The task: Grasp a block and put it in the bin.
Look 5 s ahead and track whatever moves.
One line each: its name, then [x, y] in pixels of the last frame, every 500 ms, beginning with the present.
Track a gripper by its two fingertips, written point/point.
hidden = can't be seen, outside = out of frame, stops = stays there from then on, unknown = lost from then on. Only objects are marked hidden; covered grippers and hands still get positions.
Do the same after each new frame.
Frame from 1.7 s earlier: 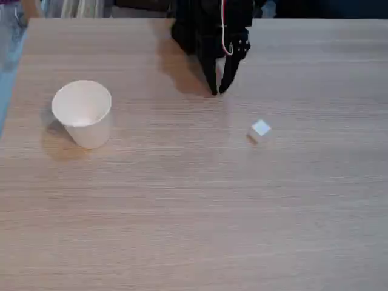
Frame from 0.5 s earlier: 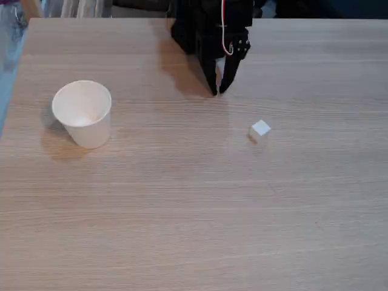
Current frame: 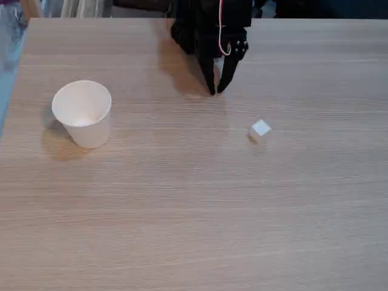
gripper: [215, 93]/[218, 93] [216, 94]/[219, 94] [221, 89]/[234, 86] [230, 82]/[253, 77] [239, 88]/[261, 81] [249, 99]/[271, 91] [248, 113]/[271, 106] [246, 122]/[269, 115] [250, 126]/[272, 118] [256, 133]/[278, 124] [250, 140]/[272, 132]

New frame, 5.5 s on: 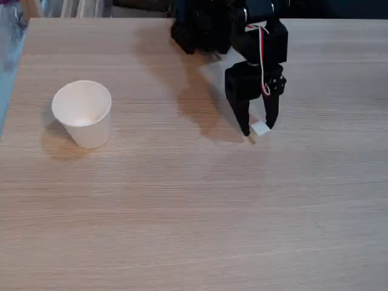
small white cube: [260, 131] [260, 131] [260, 132] [256, 134] [246, 135] [214, 124] [169, 100] [124, 76] [104, 82] [89, 91] [88, 111]
gripper: [248, 137]/[270, 129] [250, 135]/[268, 129] [250, 136]/[263, 131] [251, 137]/[261, 133] [242, 140]/[253, 137] [202, 131]/[215, 130] [141, 98]/[155, 102] [119, 74]/[131, 80] [104, 86]/[116, 92] [82, 84]/[93, 91] [77, 82]/[88, 89]

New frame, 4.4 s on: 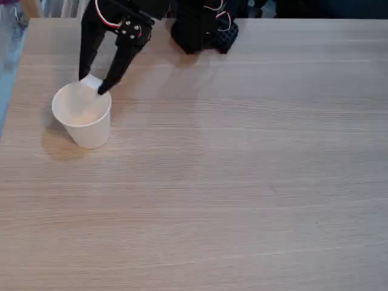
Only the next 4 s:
small white cube: [89, 87] [88, 107] [87, 126] stops
gripper: [85, 86]/[96, 93] [78, 82]/[89, 89] [75, 80]/[100, 97] [75, 80]/[100, 96] [124, 83]/[126, 84] [218, 84]/[218, 84] [231, 90]/[231, 90] [226, 99]/[226, 99] [220, 93]/[222, 93]

